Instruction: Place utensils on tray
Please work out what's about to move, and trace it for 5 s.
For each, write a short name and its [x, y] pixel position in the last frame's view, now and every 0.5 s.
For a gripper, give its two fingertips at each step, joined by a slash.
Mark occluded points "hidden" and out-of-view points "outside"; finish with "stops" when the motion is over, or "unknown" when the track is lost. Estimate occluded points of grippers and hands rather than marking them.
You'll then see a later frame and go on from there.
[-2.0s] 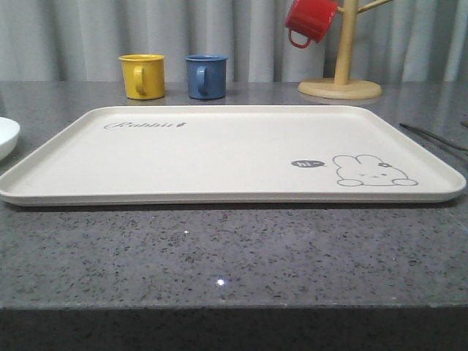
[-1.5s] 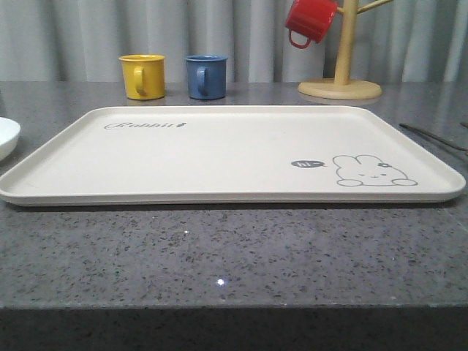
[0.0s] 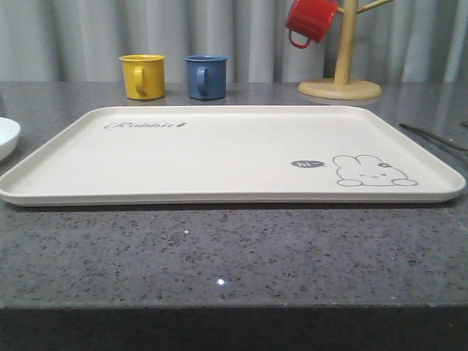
white round plate: [7, 137] [7, 137] [7, 137] [7, 137] [7, 137] [7, 137] [7, 137] [9, 79] [49, 76] [92, 108] [135, 140]
robot's left gripper: outside outside outside outside outside outside outside outside [114, 20]/[115, 21] [178, 124]/[178, 125] [173, 127]/[182, 138]

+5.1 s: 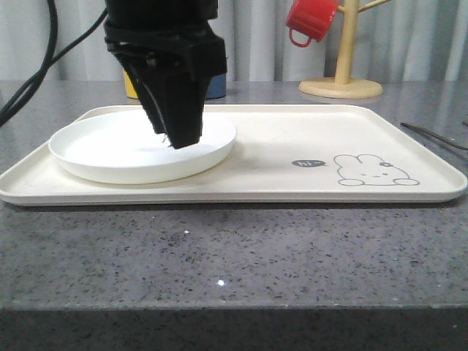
metal fork: [440, 139] [440, 139] [440, 139] [440, 139] [440, 139] [440, 139] [440, 139] [406, 130] [310, 103] [288, 141] [289, 152]
robot's left gripper: [174, 116]/[185, 128] [5, 22]/[5, 22] outside outside outside outside outside outside outside stops
robot's right gripper: outside outside outside outside outside outside [444, 139]/outside [453, 130]/[460, 130] [306, 83]/[312, 84] [286, 121]/[292, 123] [277, 131]/[303, 135]

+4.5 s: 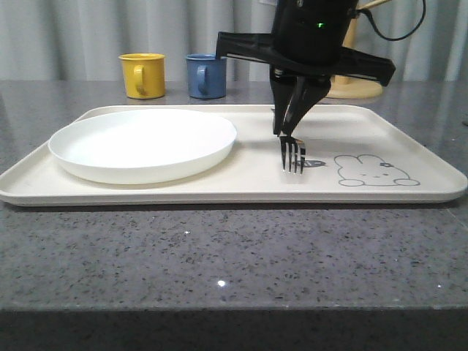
metal fork: [288, 141] [289, 152] stops
pair of metal chopsticks: [465, 124] [465, 124] [465, 124] [465, 124] hidden hidden hidden [339, 149] stops
robot's right gripper: [286, 121]/[292, 122] [277, 131]/[302, 135] [459, 61]/outside outside outside outside [367, 100]/[381, 101] [337, 141]/[351, 143] [331, 142]/[354, 146] [439, 57]/outside outside

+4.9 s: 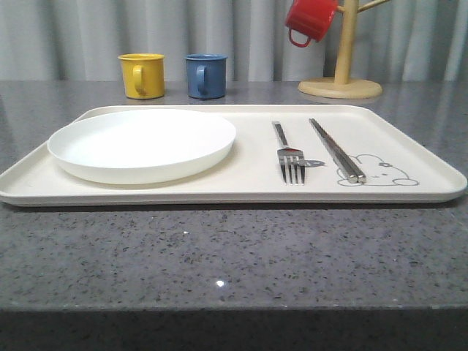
metal spoon: hidden hidden hidden hidden [453, 42] [410, 85] [399, 131] [399, 154] stops
robot's right gripper: outside outside outside outside outside [394, 65]/[401, 65] [384, 114]/[391, 115] [383, 137]/[391, 137] [376, 111]/[408, 113] outside outside

